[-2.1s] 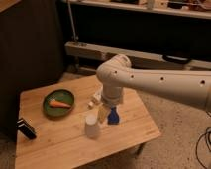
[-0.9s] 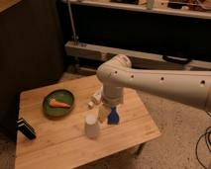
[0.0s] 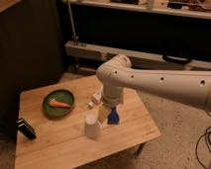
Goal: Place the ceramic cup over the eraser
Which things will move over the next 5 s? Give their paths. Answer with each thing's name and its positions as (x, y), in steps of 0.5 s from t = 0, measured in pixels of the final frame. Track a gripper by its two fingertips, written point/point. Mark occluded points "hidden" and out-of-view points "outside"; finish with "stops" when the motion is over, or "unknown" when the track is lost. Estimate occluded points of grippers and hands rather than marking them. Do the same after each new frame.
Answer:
white ceramic cup: (92, 127) (92, 127) (92, 127) (92, 127) (92, 127) (92, 127) (89, 127) (83, 112) (63, 90) (52, 93) (42, 96)
robot's right gripper: (101, 119)/(118, 103) (92, 107)/(111, 95) (85, 111)/(105, 99) (82, 120)/(102, 108) (80, 126)/(99, 113) (80, 129)/(97, 118) (84, 126)/(90, 122) (83, 108)/(84, 107) (64, 86)/(65, 85) (45, 80)/(46, 79) (42, 89)/(42, 87)

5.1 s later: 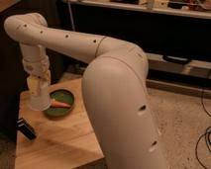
white ceramic cup: (40, 97) (35, 102) (31, 108) (29, 112) (28, 112) (23, 115) (21, 119) (21, 123) (25, 124) (29, 126) (33, 127)
robot's right gripper: (41, 90)/(42, 89) (33, 101)/(34, 100) (24, 110)/(25, 108) (31, 105)/(32, 103) (28, 106)/(29, 104) (24, 108)/(25, 107) (20, 112)/(21, 111) (20, 115)/(20, 114) (22, 117)/(23, 116) (25, 123)/(29, 116) (23, 131)/(34, 111)

